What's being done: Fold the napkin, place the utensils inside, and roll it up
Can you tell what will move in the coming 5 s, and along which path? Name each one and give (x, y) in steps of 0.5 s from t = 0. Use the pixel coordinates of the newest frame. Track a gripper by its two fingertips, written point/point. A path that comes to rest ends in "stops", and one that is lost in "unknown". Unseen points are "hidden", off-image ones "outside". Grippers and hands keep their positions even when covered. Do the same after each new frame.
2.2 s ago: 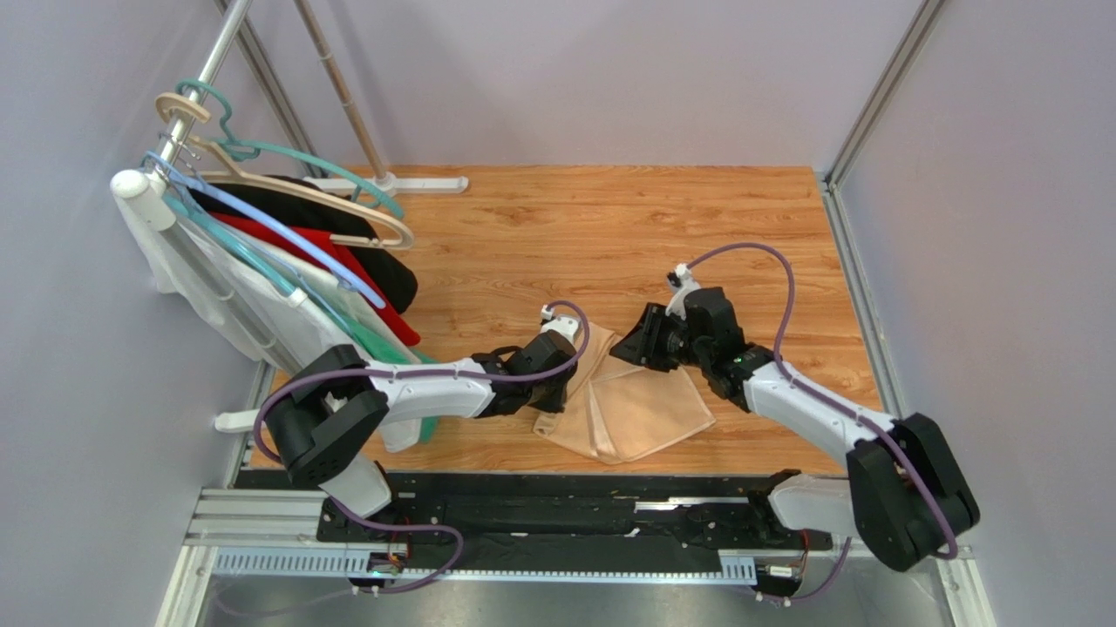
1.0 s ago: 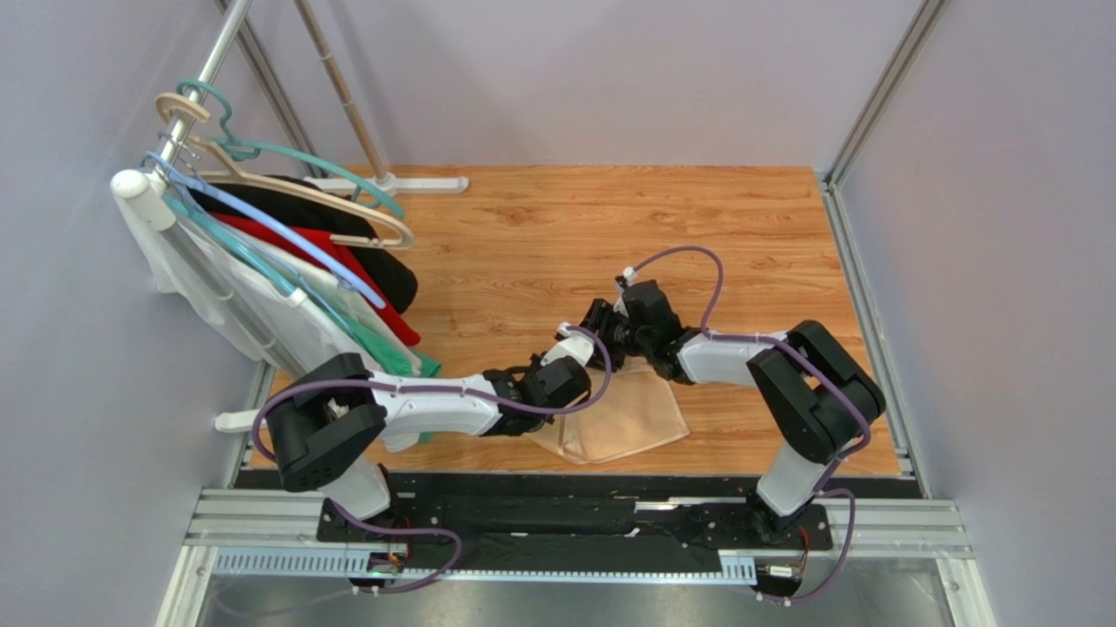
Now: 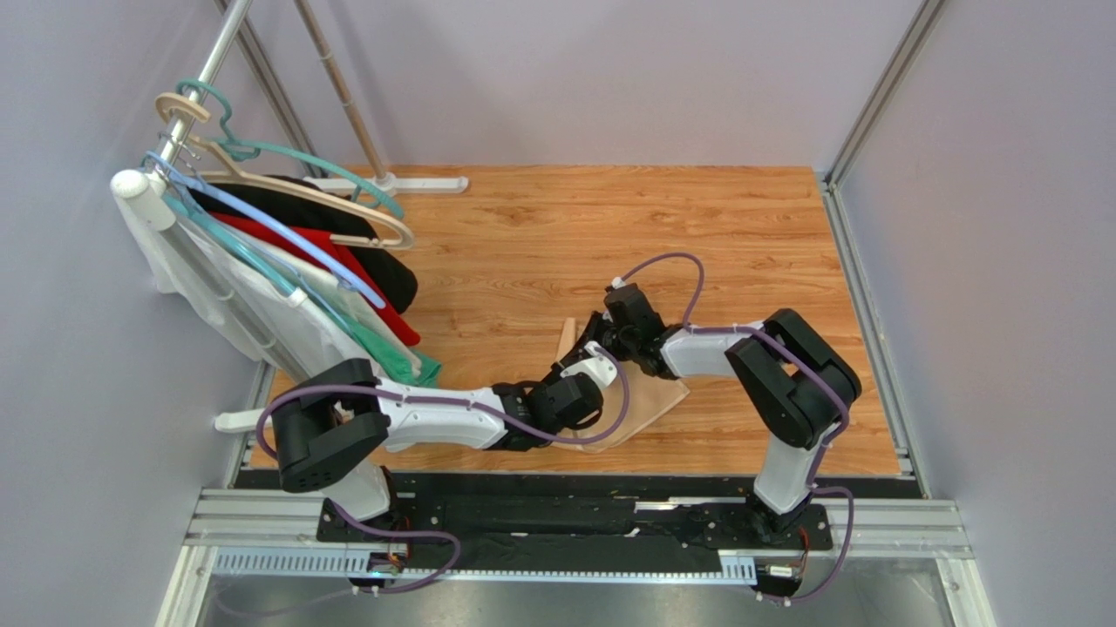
peach cloth napkin: (609, 390) (605, 389) (600, 388) (598, 387) (597, 387) (596, 385) stops
robot's left gripper: (554, 390)/(556, 392) (556, 381)/(589, 409) (537, 406)/(568, 419) (538, 419)/(560, 419) (541, 424)/(557, 420) (554, 422)/(571, 414) (564, 421)/(572, 416) (571, 419)/(571, 419) (562, 420)/(577, 413) (557, 422)/(577, 416) (542, 427)/(566, 418)

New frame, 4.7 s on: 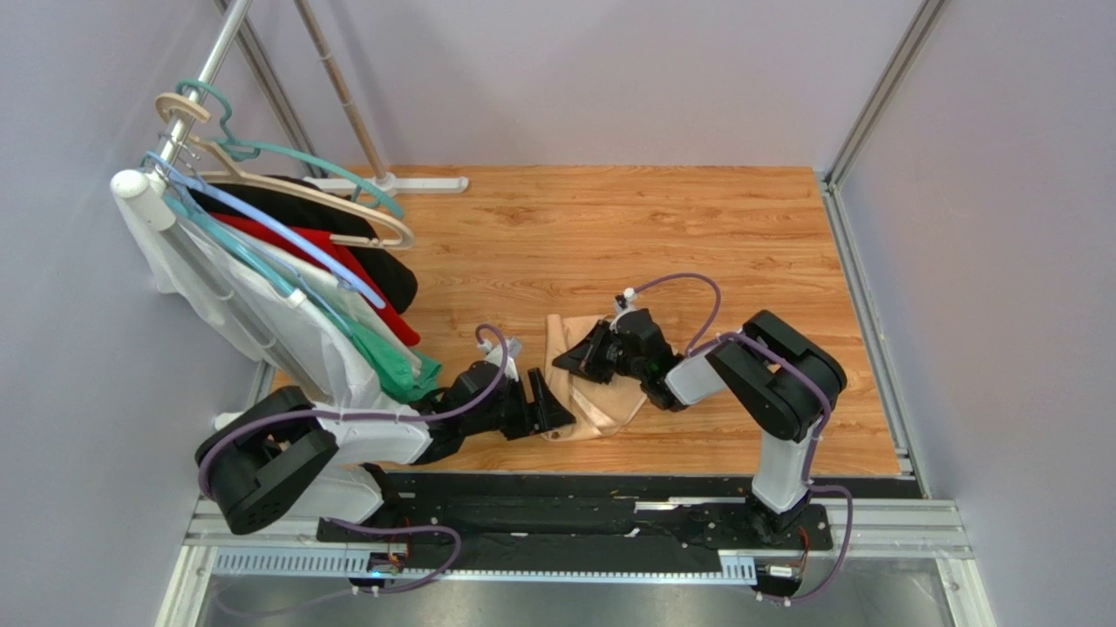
robot's left gripper: (549, 425)/(574, 418) (540, 426)/(563, 417) (542, 425)/(558, 416) (557, 428)/(564, 423) (561, 427)/(566, 424) (553, 428)/(556, 426) (545, 423)/(549, 423) (535, 418)/(539, 418) (529, 417)/(534, 418) stops
robot's right gripper: (556, 359)/(556, 359) (557, 358)/(557, 358) (555, 357)/(555, 357) (555, 360)/(555, 360) (556, 362)/(556, 362) (555, 364)/(555, 364) (552, 353)/(575, 364) (542, 355)/(568, 364) (529, 369)/(551, 378) (524, 372)/(542, 381) (531, 382)/(537, 384)

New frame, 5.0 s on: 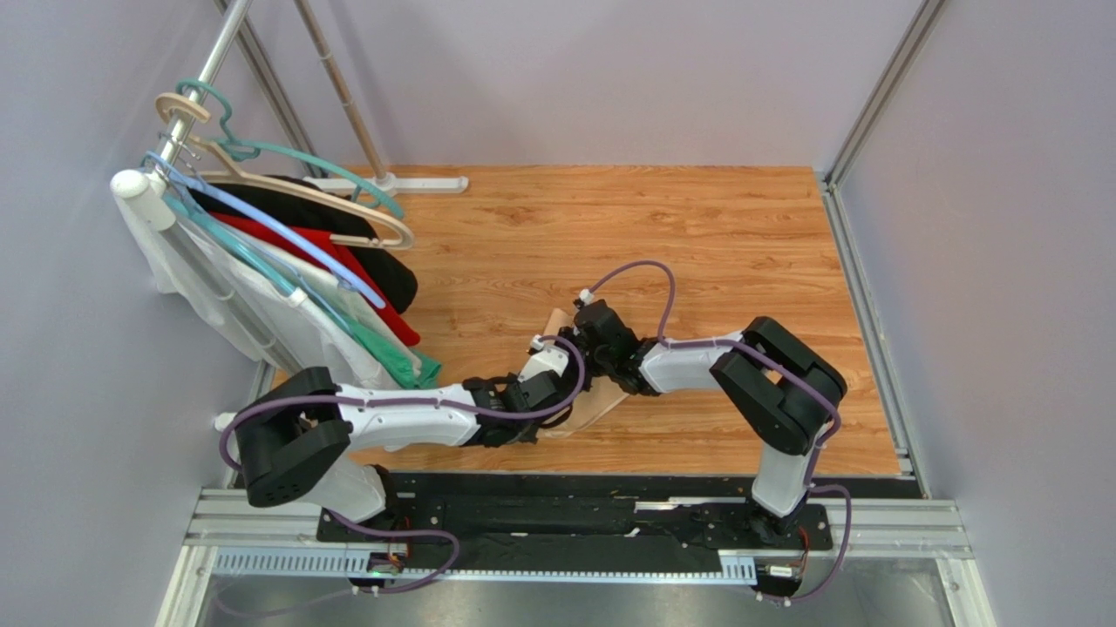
peach cloth napkin: (574, 378) (569, 376) (566, 375) (564, 374) (563, 374) (562, 370) (559, 369) (566, 382) (568, 401) (568, 405) (565, 412)
robot's left gripper: (523, 417)/(528, 419) (523, 415)/(539, 424) (530, 417)/(558, 432) (523, 417)/(549, 421) (510, 412)/(532, 407) (514, 417)/(533, 410) (523, 418)/(540, 411) (511, 435)/(529, 426) (520, 459)/(540, 447) (535, 470)/(555, 457) (543, 482)/(562, 468)
robot's right gripper: (531, 382)/(536, 384) (532, 384)/(533, 384) (533, 382)/(533, 382) (535, 382)/(535, 382) (535, 382)/(535, 382) (535, 381)/(535, 381) (533, 381)/(533, 381) (547, 396)/(547, 397) (546, 414)/(546, 414) (545, 417)/(546, 418) (541, 425)/(541, 425)

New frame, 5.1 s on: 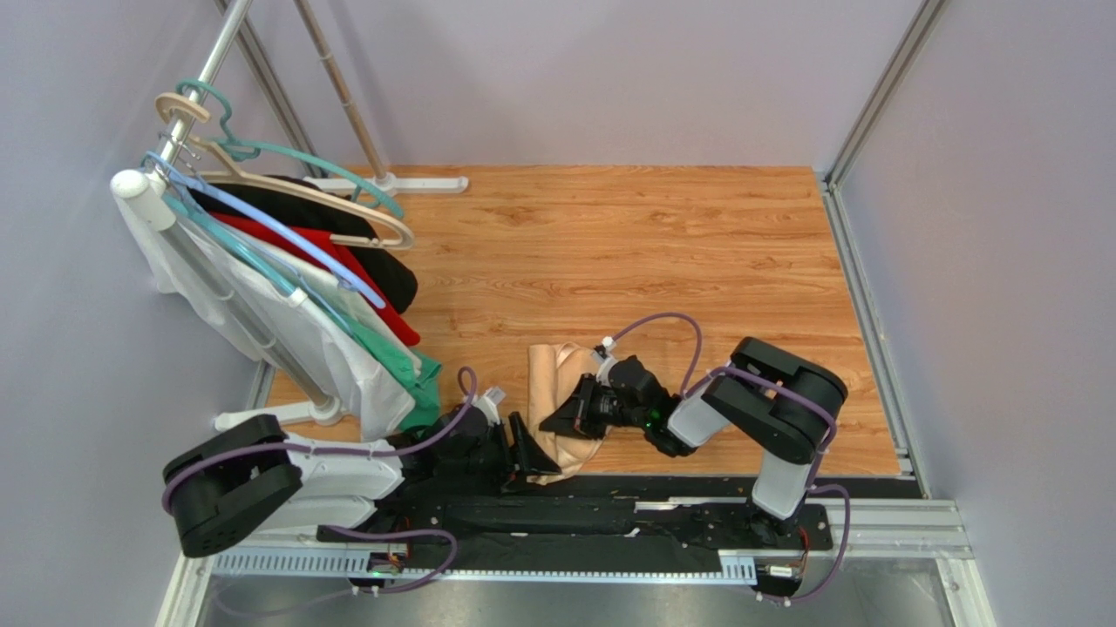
peach cloth napkin: (565, 413) (561, 414) (558, 418) (556, 417) (550, 412) (541, 403) (546, 398) (547, 395) (544, 393) (539, 390) (536, 386)
robot's left gripper: (541, 480)/(559, 467) (528, 468)/(545, 456) (534, 474)/(554, 459) (541, 478)/(549, 472) (541, 473)/(541, 473) (527, 465)/(527, 465) (525, 457)/(525, 457) (521, 455)/(521, 455) (519, 454)/(519, 454) (510, 447)/(523, 452) (511, 432)/(543, 440)
robot's right gripper: (541, 426)/(541, 426) (538, 429)/(538, 430) (535, 432)/(536, 432) (535, 434)/(535, 434) (533, 433)/(533, 433) (539, 409)/(564, 412) (516, 411)/(538, 416) (511, 419)/(532, 425) (515, 421)/(520, 423) (514, 417)/(518, 419) (516, 413)/(519, 414)

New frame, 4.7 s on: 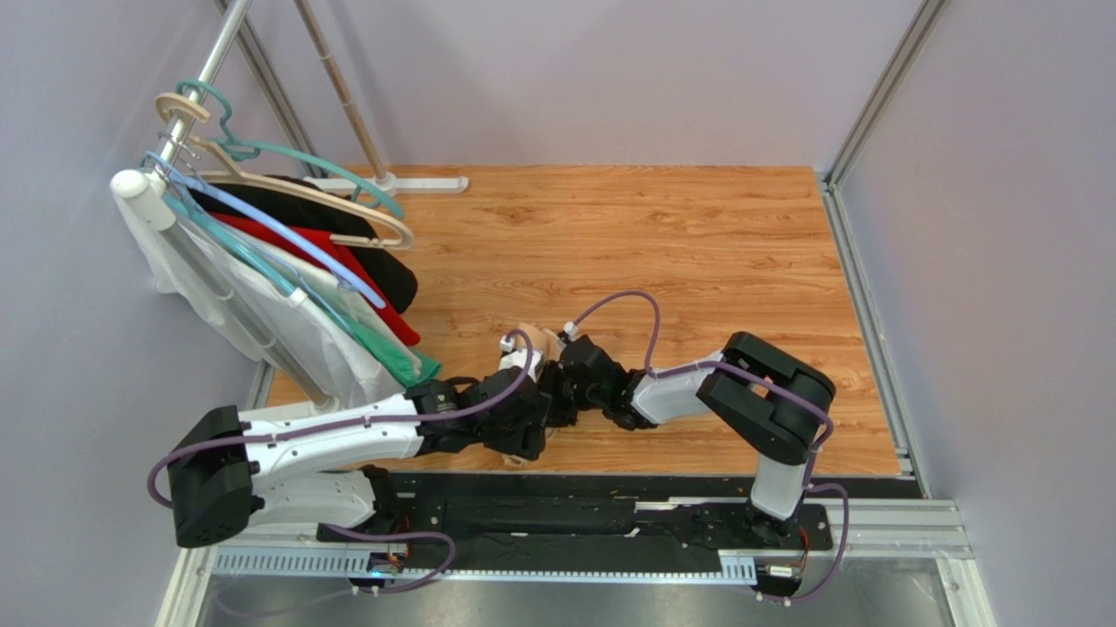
robot's left gripper: (510, 434)/(543, 445) (502, 436)/(528, 436) (505, 445)/(525, 439) (518, 440)/(537, 433) (518, 441)/(535, 434) (522, 441)/(531, 437) (523, 441)/(531, 437) (516, 438)/(523, 434) stops
robot's right gripper: (516, 416)/(519, 417) (518, 411)/(520, 412) (517, 411)/(519, 412) (517, 411)/(519, 412) (516, 410)/(518, 412) (514, 409)/(516, 411) (514, 410)/(516, 411) (507, 406)/(509, 407) (512, 398)/(533, 405) (521, 366)/(547, 367) (508, 360)/(536, 362)

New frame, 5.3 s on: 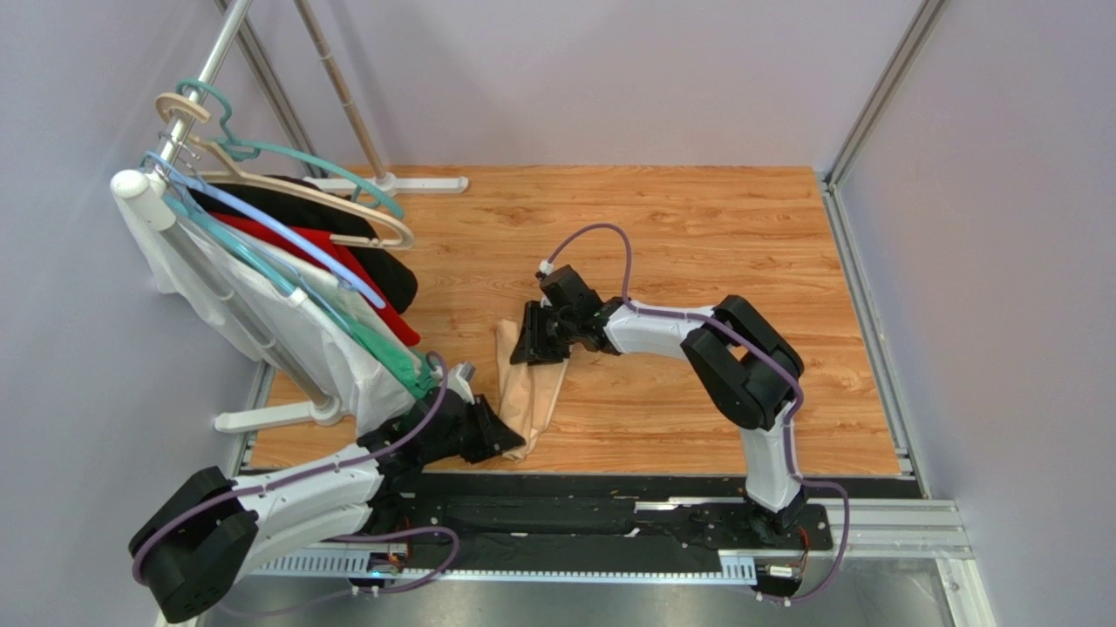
peach cloth napkin: (528, 383) (530, 378) (534, 378) (530, 378) (529, 378) (525, 377) (532, 375) (547, 378) stops
robot's right gripper: (514, 359)/(523, 360) (515, 353)/(515, 353) (539, 329)/(563, 334) (569, 335)/(591, 338) (558, 336)/(576, 339) (561, 343)/(561, 343) (576, 351)/(576, 351) (600, 356)/(600, 356) (612, 372)/(612, 372) (609, 370)/(612, 371) (558, 332)/(582, 336)

